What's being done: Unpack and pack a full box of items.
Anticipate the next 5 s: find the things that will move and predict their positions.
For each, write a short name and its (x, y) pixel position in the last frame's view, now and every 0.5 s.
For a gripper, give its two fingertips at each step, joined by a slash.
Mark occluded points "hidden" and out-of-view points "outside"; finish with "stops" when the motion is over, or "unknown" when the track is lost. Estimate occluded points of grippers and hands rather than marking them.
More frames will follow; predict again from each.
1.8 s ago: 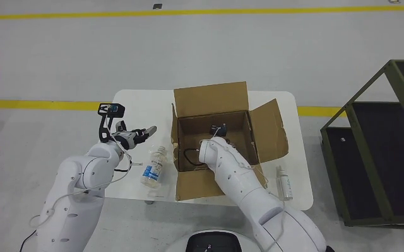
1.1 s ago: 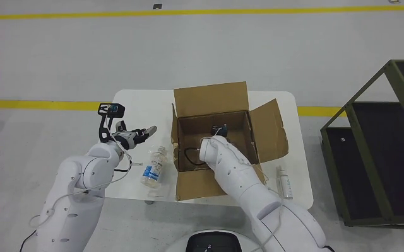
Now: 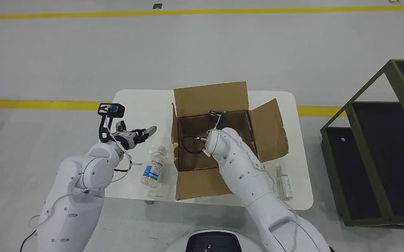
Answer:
green-handled adjustable wrench: hidden (229, 134) (259, 126) (289, 118) (298, 128) (301, 143) (292, 162) (272, 176) (268, 177) (263, 176) (263, 176)
robot's right gripper: (210, 142)/(211, 143) (225, 138)/(225, 138) (227, 129)/(227, 129) (276, 113)/(277, 114) (295, 125)/(296, 125) (308, 136)/(308, 136) (283, 161)/(283, 162) (267, 178)/(267, 178) (263, 176)/(273, 178) (277, 147)/(301, 157) (325, 91)/(330, 98)

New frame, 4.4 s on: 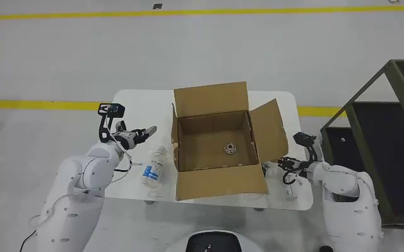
robot's right gripper: (267, 159)/(291, 166) (328, 96)/(338, 107) (255, 116)/(255, 116) (236, 128)/(237, 128) (227, 130)/(228, 130) (229, 137)/(230, 137) (230, 140)/(230, 140) (224, 146)/(239, 138) (224, 150)/(237, 144) (224, 150)/(235, 145) (225, 148)/(230, 146)

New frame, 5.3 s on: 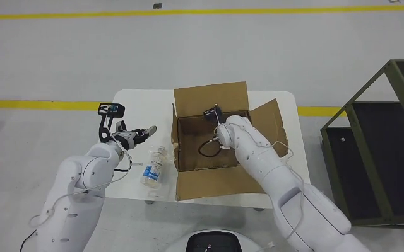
open cardboard box: (218, 142) (215, 134) stops
round metal flange: hidden (207, 112) (215, 100) (223, 95) (249, 89) (286, 94) (295, 131) (299, 156) (297, 158) stops
robot's right gripper: (218, 138)/(223, 136) (204, 114)/(210, 112) (206, 105)/(212, 103) (223, 96)/(229, 95) (246, 85)/(252, 84) (283, 91)/(290, 92) (303, 133)/(310, 135) (297, 156)/(304, 157) (294, 157)/(301, 158) (284, 143)/(311, 147) (302, 99)/(302, 99)

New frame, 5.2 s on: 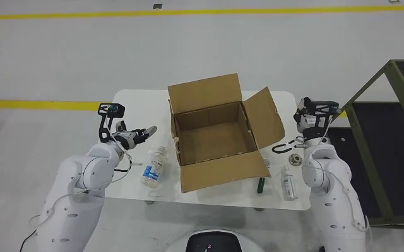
open cardboard box: (215, 134) (215, 134) (215, 134) (215, 134) (215, 134) (215, 134) (208, 135) (202, 136) (200, 137) (197, 137) (195, 138)
clear bottle with blue label: (154, 168) (154, 168) (154, 168) (155, 168) (154, 166) (146, 155) (141, 135) (140, 121) (146, 115) (159, 113) (171, 113)
robot's left gripper: (123, 127)/(158, 129) (134, 162)/(164, 171) (134, 167)/(164, 176) (137, 165)/(166, 176) (146, 169)/(162, 175) (139, 161)/(155, 162) (135, 141)/(152, 142) (135, 126)/(152, 125) (135, 125)/(152, 124) (137, 116)/(154, 115) (173, 129)/(188, 128)
robot's right gripper: (301, 99)/(301, 99) (300, 96)/(301, 96) (305, 99)/(305, 99) (301, 103)/(301, 103) (300, 104)/(300, 104) (273, 108)/(295, 109) (250, 121)/(270, 121) (259, 122)/(259, 123) (262, 122)/(262, 122) (263, 127)/(263, 127) (253, 130)/(253, 130)

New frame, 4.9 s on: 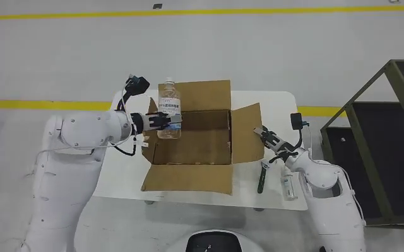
clear bottle with blue label: (169, 110) (178, 125) (184, 137) (183, 141) (183, 143) (178, 148) (179, 149) (183, 149) stops
robot's left gripper: (167, 119)/(182, 118) (174, 130)/(188, 128) (180, 146)/(194, 143) (177, 151)/(192, 148) (174, 151)/(192, 147) (168, 140)/(197, 132) (156, 131)/(184, 118) (156, 124)/(183, 112) stops
robot's right gripper: (253, 129)/(253, 129) (254, 130)/(254, 130) (253, 130)/(253, 130) (254, 129)/(254, 129) (252, 129)/(252, 129) (255, 128)/(255, 128) (260, 123)/(264, 128) (278, 139)/(316, 135) (279, 148)/(317, 140) (282, 182)/(318, 171) (278, 190)/(309, 181)

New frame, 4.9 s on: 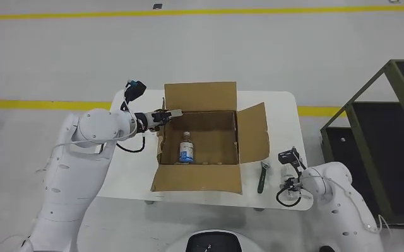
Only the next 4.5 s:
open cardboard box: (201, 138) (201, 138) (201, 138) (201, 138) (201, 138) (193, 137) (188, 136) (188, 135) (186, 135) (216, 135)
clear bottle with blue label: (186, 149) (186, 149) (187, 149) (187, 149) (187, 149) (177, 148) (169, 148) (167, 148) (165, 147) (209, 146)
small white spray bottle: (288, 184) (288, 184) (290, 171) (269, 150) (248, 129) (230, 127) (224, 131) (223, 132) (227, 131) (230, 131)
robot's left gripper: (156, 124)/(183, 112) (156, 124)/(183, 112) (156, 124)/(183, 112) (156, 124)/(183, 112) (135, 120)/(167, 113) (138, 132)/(164, 130) (150, 129)/(169, 129) (139, 133)/(173, 136) (154, 133)/(160, 134) (168, 132)/(168, 132)
robot's right gripper: (278, 189)/(312, 179) (281, 189)/(298, 184) (285, 178)/(295, 177) (297, 117)/(304, 119) (246, 118)/(250, 120) (223, 131)/(228, 133) (218, 134)/(224, 135) (219, 134)/(224, 135) (221, 133)/(227, 134) (224, 133)/(230, 134)

